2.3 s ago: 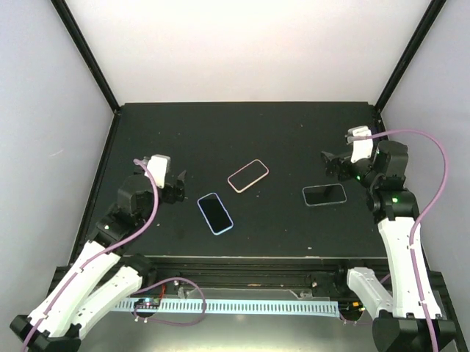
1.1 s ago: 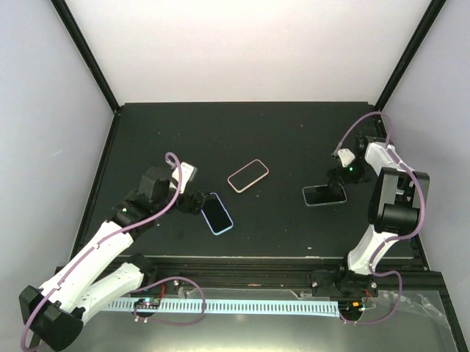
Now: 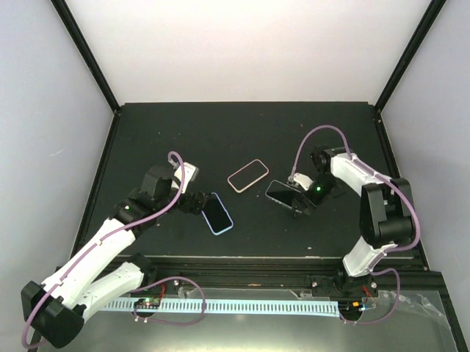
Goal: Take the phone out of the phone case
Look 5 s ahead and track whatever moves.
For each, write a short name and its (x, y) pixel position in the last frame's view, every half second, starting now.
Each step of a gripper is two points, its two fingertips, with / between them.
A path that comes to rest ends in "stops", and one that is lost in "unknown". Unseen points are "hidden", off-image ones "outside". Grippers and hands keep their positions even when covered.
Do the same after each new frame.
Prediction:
dark teal phone: (287, 197) (287, 197) (287, 197) (286, 199) (284, 194) (301, 165) (303, 168) (303, 168) (316, 161) (313, 162) (307, 164)
clear phone case with white ring: (287, 197) (287, 197) (287, 197) (286, 199) (284, 194) (301, 165) (303, 168) (303, 168) (316, 161) (313, 162) (307, 164)
phone in pink case: (248, 176) (248, 176) (248, 176) (248, 176) (248, 176) (248, 176) (248, 176) (248, 176) (248, 176) (236, 173) (224, 169)
phone in light blue case: (215, 213) (215, 213) (215, 213) (215, 213) (215, 213) (215, 213) (215, 213) (210, 204) stops
left gripper: (211, 194)/(208, 205) (211, 194)/(208, 205) (211, 194)/(208, 205) (212, 194)/(208, 205) (216, 194)/(213, 205) (248, 237)/(238, 248) (240, 242)/(230, 254) (216, 202)/(213, 216) (261, 172)/(256, 188) (256, 167)/(251, 180) (246, 164)/(241, 173)
right gripper: (296, 199)/(297, 215) (292, 188)/(292, 201) (283, 188)/(281, 202) (288, 195)/(283, 208) (292, 200)/(289, 211) (303, 175)/(304, 186) (303, 179)/(305, 189) (303, 179)/(305, 189) (314, 173)/(316, 184) (311, 174)/(313, 186) (307, 176)/(309, 187)

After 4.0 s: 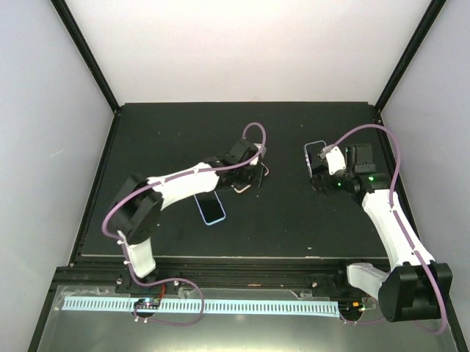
dark teal phone: (317, 161) (312, 163) (307, 165) (292, 166) (274, 160) (271, 159) (270, 158) (258, 161) (248, 177) (249, 188) (247, 189)
clear phone case with white ring: (317, 161) (312, 163) (307, 165) (292, 166) (274, 160) (271, 159) (270, 158) (258, 161) (248, 177) (249, 188) (247, 189)
phone in pink case: (248, 176) (236, 173) (223, 169) (215, 167) stops
left gripper: (264, 170)/(259, 186) (255, 167)/(250, 179) (246, 163)/(241, 172) (250, 163)/(243, 169) (257, 161)/(251, 167) (260, 155)/(256, 162) (262, 152)/(259, 159) (251, 153)/(248, 159) (244, 167)/(241, 170) (243, 177)/(241, 180) (243, 181)/(241, 184)
right gripper: (315, 172)/(316, 184) (311, 174)/(313, 186) (307, 176)/(309, 187) (294, 177)/(296, 187) (278, 171)/(281, 181) (275, 170)/(276, 181) (274, 169)/(275, 180) (270, 173)/(273, 181) (261, 186)/(265, 190) (255, 192)/(258, 195) (254, 194)/(258, 195)

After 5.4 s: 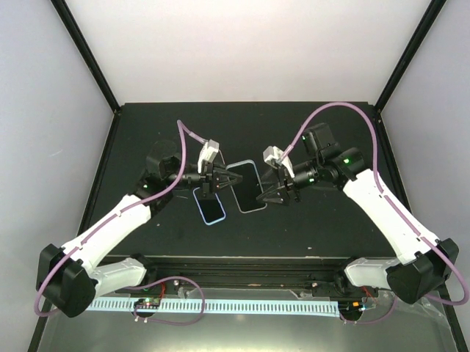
dark teal phone: (247, 186) (246, 187) (245, 188) (244, 188) (244, 187) (244, 178) (242, 173) (238, 173) (233, 168) stops
clear phone case with white ring: (247, 186) (246, 187) (245, 188) (244, 188) (244, 187) (244, 178) (242, 173) (238, 173) (233, 168) stops
left gripper: (243, 177)/(241, 180) (242, 177)/(240, 180) (242, 177)/(239, 180) (241, 177)/(239, 180) (241, 176)/(239, 179) (240, 168)/(238, 171) (237, 163)/(235, 166) (232, 163)/(230, 167) (226, 159)/(224, 162) stops
right gripper: (256, 198)/(261, 185) (264, 213)/(264, 196) (262, 214)/(263, 200) (260, 214)/(262, 203) (260, 212)/(262, 203) (264, 199)/(265, 192) (262, 178)/(265, 167) (259, 168)/(263, 154) (260, 182)/(263, 170) stops

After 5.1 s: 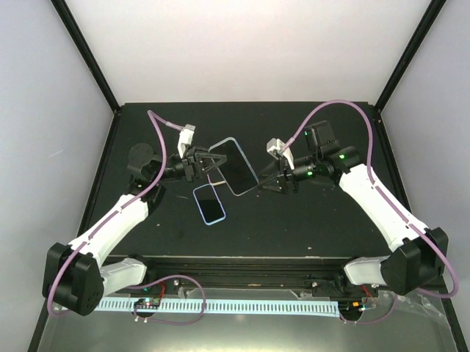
dark teal phone: (234, 166) (234, 173) (234, 177) (234, 175) (235, 172) (240, 166) (248, 164) (262, 171) (275, 177) (275, 182) (273, 181)
clear phone case with white ring: (234, 166) (234, 173) (234, 177) (234, 175) (235, 172) (240, 166) (248, 164) (262, 171) (276, 177) (276, 183) (275, 183)
left gripper: (227, 158)/(225, 161) (228, 163)/(226, 166) (228, 166)/(226, 169) (228, 165)/(225, 168) (228, 162)/(226, 165) (235, 156)/(232, 160) (242, 154)/(240, 158) (253, 170)/(248, 178) (263, 186)/(256, 197) (274, 190)/(269, 201) (277, 187)/(273, 198)
right gripper: (258, 185)/(261, 173) (259, 194)/(261, 178) (258, 200)/(260, 183) (255, 198)/(258, 183) (255, 189)/(259, 182) (258, 173)/(262, 177) (263, 164)/(266, 176) (272, 171)/(275, 182) (281, 177)/(283, 188) stops

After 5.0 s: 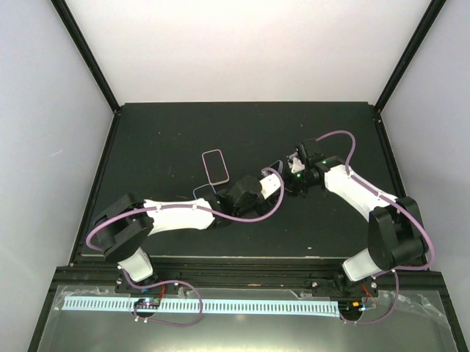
dark teal phone: (273, 181) (270, 176) (272, 173) (263, 162) (255, 153) (256, 159) (260, 162) stops
clear phone case with white ring: (275, 183) (272, 178) (277, 177) (290, 170) (311, 159) (318, 161) (319, 165) stops
left gripper: (278, 186)/(273, 197) (269, 182)/(276, 190) (267, 179)/(275, 185) (257, 170)/(265, 173) (248, 162)/(256, 164) (254, 167)/(261, 171) (258, 170)/(265, 173) (255, 169)/(263, 174) (249, 165)/(256, 174) (228, 161)/(228, 177) (207, 163)/(228, 163)
right gripper: (281, 180)/(282, 191) (279, 176)/(281, 187) (281, 176)/(282, 187) (290, 171)/(292, 181) (314, 160)/(316, 169) (323, 160)/(324, 167) (331, 156)/(330, 164) (337, 151)/(333, 160) (336, 152)/(331, 161) (320, 161)/(323, 170) (313, 166)/(318, 174)

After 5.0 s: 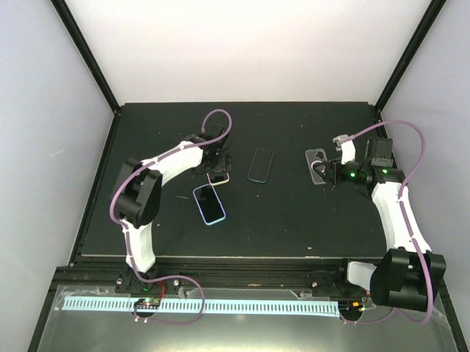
phone in pink case: (215, 167) (215, 167) (215, 167) (215, 167) (242, 169) (259, 176) (263, 174) (267, 150) (278, 128) stops
left gripper: (205, 164)/(230, 161) (200, 166)/(234, 163) (199, 168)/(233, 164) (203, 169)/(229, 164) (234, 172)/(247, 175) (250, 178)/(256, 186) (244, 179)/(247, 188) (238, 163)/(240, 172) (252, 133)/(248, 140) (262, 126)/(259, 131) (262, 125)/(259, 131)
right gripper: (313, 166)/(318, 174) (312, 166)/(317, 174) (312, 166)/(317, 174) (312, 166)/(317, 174) (300, 155)/(306, 161) (281, 162)/(287, 167) (270, 169)/(275, 174) (280, 148)/(283, 152) (291, 131)/(294, 136) (291, 131)/(294, 135) (287, 133)/(290, 137)

